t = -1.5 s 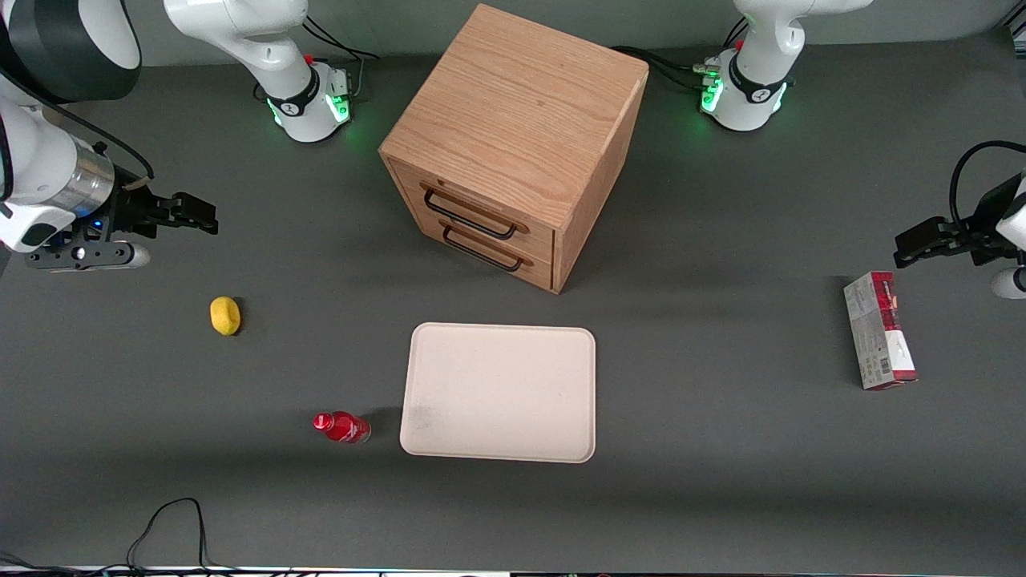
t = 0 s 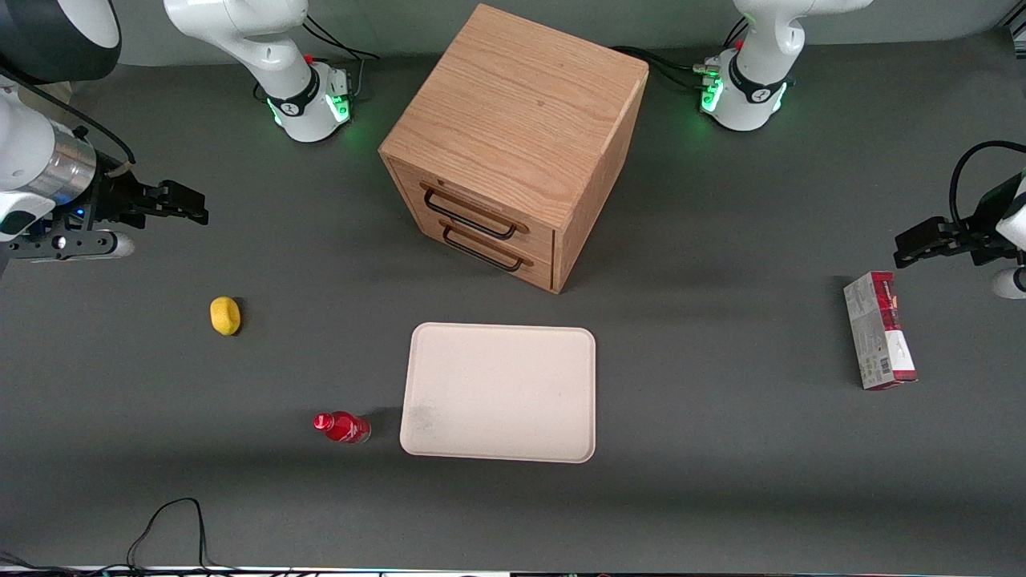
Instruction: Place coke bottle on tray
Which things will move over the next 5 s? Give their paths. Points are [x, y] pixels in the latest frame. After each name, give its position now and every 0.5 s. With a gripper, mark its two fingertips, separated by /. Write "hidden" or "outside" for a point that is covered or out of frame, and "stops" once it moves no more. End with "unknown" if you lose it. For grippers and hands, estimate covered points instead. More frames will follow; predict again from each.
red coke bottle: [343, 426] [343, 426] [343, 426] [343, 426] [343, 426] [343, 426] [343, 426] [340, 417] [298, 365] [274, 318] [323, 349]
gripper: [147, 223]/[205, 220] [177, 280]/[236, 277] [254, 349]/[309, 352] [279, 390]/[332, 394] [303, 410]/[352, 414] [303, 417]/[352, 421] [317, 418]/[340, 421] [319, 413]/[336, 415] [268, 362]/[287, 365] [233, 301]/[253, 304] [285, 321]/[304, 326]

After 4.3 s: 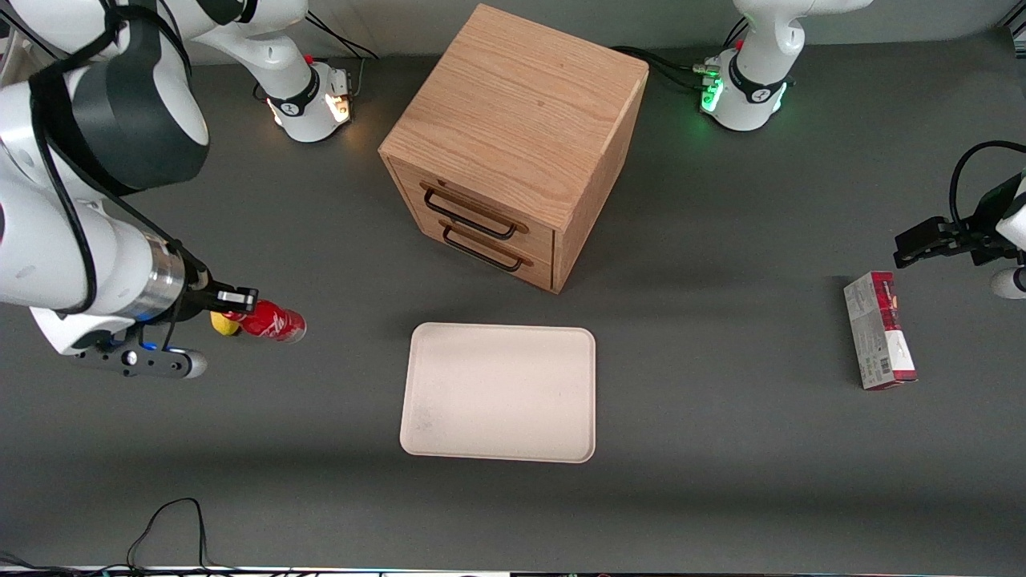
red coke bottle: [266, 321] [294, 322] [369, 389] [390, 399] [412, 410] [422, 415] stops
gripper: [232, 306]/[253, 309] [257, 301]/[277, 305] [343, 373]/[359, 380] [387, 396]/[402, 403] [399, 395]/[414, 402] [399, 396]/[414, 403] [381, 389]/[425, 409] [333, 388]/[380, 406] [205, 331]/[263, 333] [174, 237]/[234, 231] [156, 227]/[212, 219]

